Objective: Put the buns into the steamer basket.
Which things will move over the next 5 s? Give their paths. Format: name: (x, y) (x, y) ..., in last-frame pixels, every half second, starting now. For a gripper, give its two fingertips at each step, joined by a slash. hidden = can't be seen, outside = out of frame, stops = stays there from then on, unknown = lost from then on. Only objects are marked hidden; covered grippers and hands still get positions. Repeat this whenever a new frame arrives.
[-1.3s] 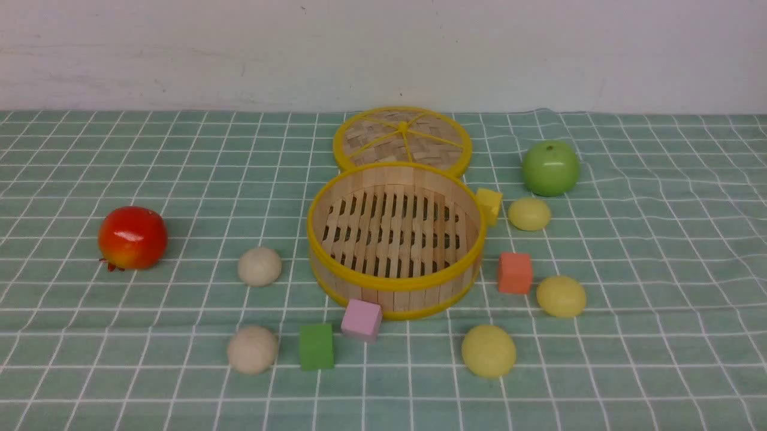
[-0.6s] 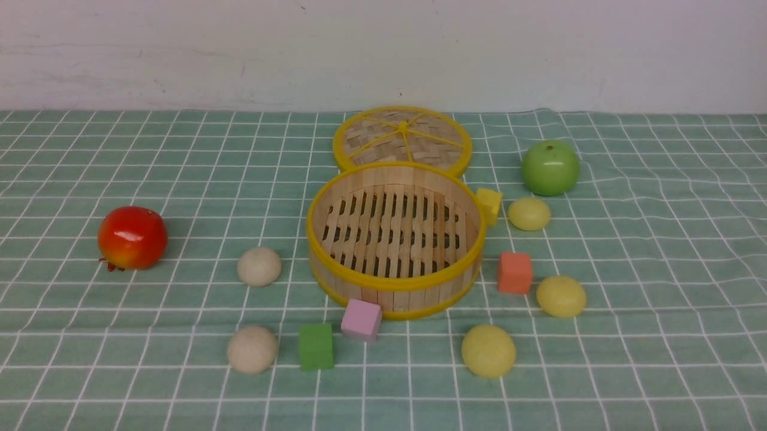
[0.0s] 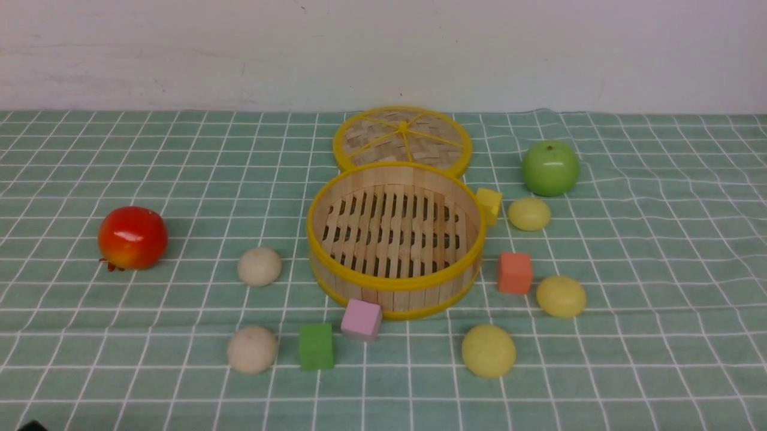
white bun: (252, 350) (252, 350) (252, 350) (252, 350) (251, 354) (269, 324) (330, 274) (373, 255) stops
white bun: (259, 266) (259, 266) (259, 266) (259, 266) (259, 266) (259, 266) hidden (259, 266) (259, 266) (259, 267) (292, 217)
robot's left gripper: outside (1, 390)/(6, 384) (159, 382)/(159, 382) (239, 331)/(247, 331) (238, 332)/(264, 333) (251, 340)/(252, 340) (370, 219)/(371, 219) (359, 235)/(385, 241) (241, 226)/(265, 229) (246, 242)/(268, 247) (256, 253)/(256, 253)

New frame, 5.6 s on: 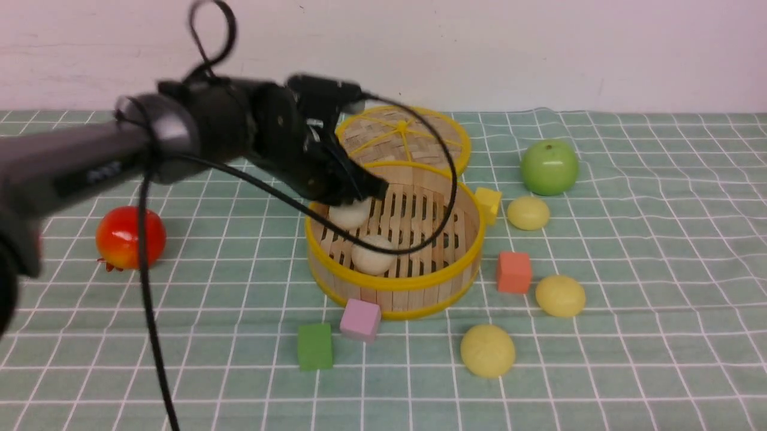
yellow bun: (488, 351) (488, 351) (488, 351) (488, 351) (488, 351) (488, 351) (488, 351) (488, 351) (485, 343) (470, 303) (453, 268)
robot's left gripper: (351, 193)/(352, 193) (331, 166)/(360, 171) (214, 96)/(214, 96) (80, 361)/(80, 361) (51, 397)/(51, 397) (52, 399)/(52, 399) stops
robot's right gripper: outside outside outside outside outside outside (736, 379)/(742, 378) (525, 341)/(531, 339) (470, 329)/(496, 318) (473, 338)/(489, 331) (442, 229)/(443, 229)

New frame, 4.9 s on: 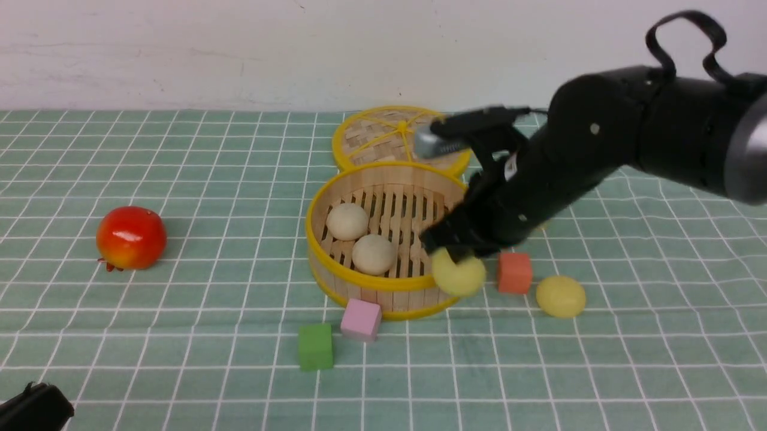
yellow bun: (458, 271) (431, 259) (421, 251) stops
yellow bun: (561, 296) (561, 296) (561, 296) (561, 296) (561, 297) (547, 261) (478, 199) (431, 201) stops
robot's right gripper: (454, 249)/(456, 249) (414, 242)/(421, 239) (442, 213)/(482, 192) (578, 274)/(607, 269) (544, 282)/(569, 279) (556, 280)/(558, 280) (468, 160)/(470, 160) (427, 196)/(436, 194) (490, 149)/(523, 139) (543, 182)/(562, 182) (530, 188)/(548, 189)

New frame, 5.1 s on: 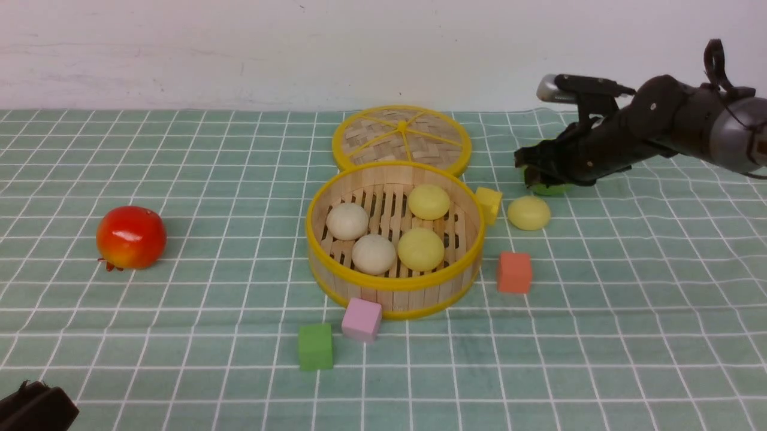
yellow bun: (529, 213) (496, 193) (463, 172) (430, 152) (408, 183) (389, 208) stops
robot's right gripper: (528, 179)/(546, 180) (519, 200)/(538, 200) (537, 195)/(538, 194) (434, 131)/(435, 131) (380, 172)/(382, 172) (383, 194)/(392, 188) (420, 114)/(449, 102) outside outside outside outside

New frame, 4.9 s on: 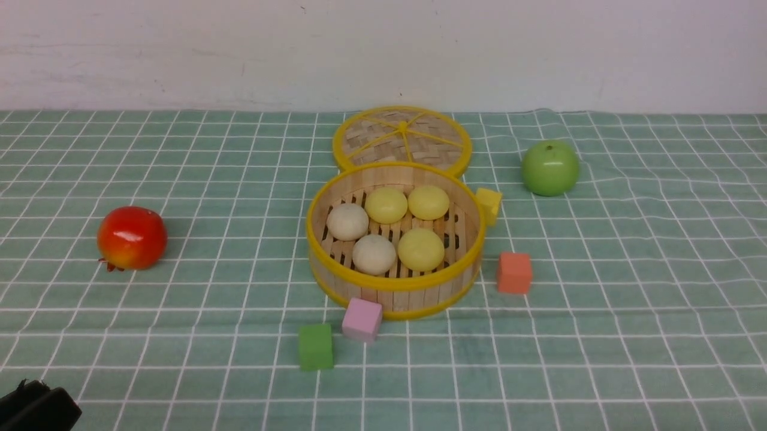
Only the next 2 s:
robot's left gripper: (44, 397)/(65, 404) (44, 398)/(66, 405) (44, 398)/(67, 406) (5, 387)/(32, 391) outside

